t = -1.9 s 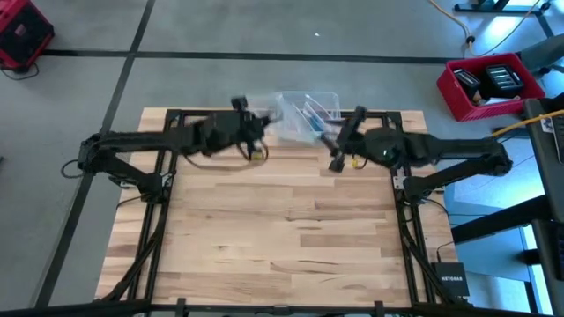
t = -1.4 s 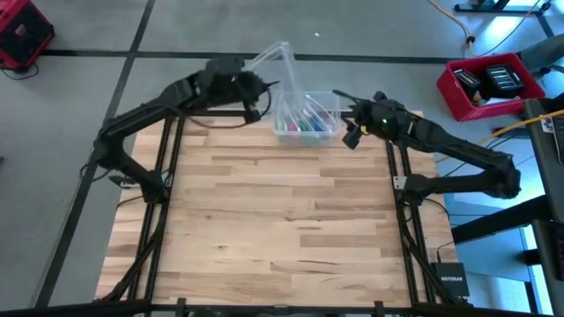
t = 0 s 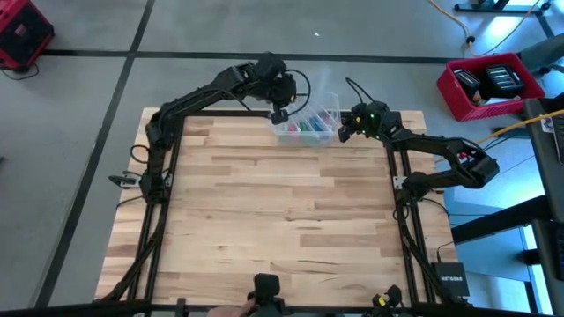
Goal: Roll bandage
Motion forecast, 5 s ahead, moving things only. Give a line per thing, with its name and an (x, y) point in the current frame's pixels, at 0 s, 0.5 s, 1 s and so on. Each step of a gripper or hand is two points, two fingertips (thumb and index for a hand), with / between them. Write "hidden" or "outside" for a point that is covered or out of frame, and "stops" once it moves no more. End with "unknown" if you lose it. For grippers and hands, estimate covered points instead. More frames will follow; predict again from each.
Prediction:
clear plastic lid with black handle: (301, 93) (290, 90) (297, 98) (305, 106) (303, 113) stops
hand on the left: (245, 315)/(255, 300) (239, 315)/(245, 301) (251, 315)/(258, 302) (263, 315)/(271, 304) (269, 315)/(279, 303) (271, 314)/(280, 299) (270, 314)/(280, 298) (268, 315)/(278, 300) (266, 315)/(277, 302) (245, 315)/(255, 306) (218, 315)/(228, 306)
robot's left gripper: (292, 99)/(292, 101) (282, 95)/(283, 97) (291, 103)/(292, 105) (301, 108)/(302, 110) (305, 114)/(306, 116) (305, 115)/(305, 116) (306, 112)/(306, 114) (305, 114)/(304, 116) (305, 110)/(303, 118) (292, 103)/(291, 112) (278, 117)/(278, 122)
robot's right gripper: (340, 119)/(344, 116) (339, 120)/(343, 117) (338, 121)/(341, 118) (337, 121)/(340, 119) (336, 122)/(339, 119) (337, 122)/(341, 118) (336, 123)/(340, 120) (337, 125)/(340, 121) (338, 127)/(341, 123) (343, 112)/(346, 107) (322, 118)/(324, 114)

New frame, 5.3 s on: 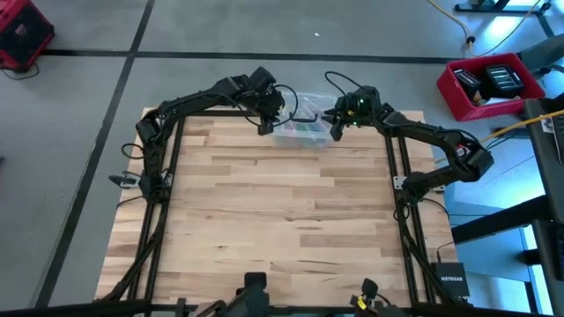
robot's left gripper: (277, 116)/(277, 121) (278, 105)/(278, 109) (256, 135)/(256, 135) (234, 148)/(234, 148) (235, 154)/(235, 154) (227, 161)/(227, 162) (221, 164)/(221, 165) stops
robot's right gripper: (323, 117)/(325, 113) (328, 106)/(329, 102) (342, 136)/(342, 135) (350, 151)/(350, 150) (349, 150)/(349, 149) (346, 161)/(346, 160) (342, 176)/(342, 175) (346, 174)/(347, 173) stops

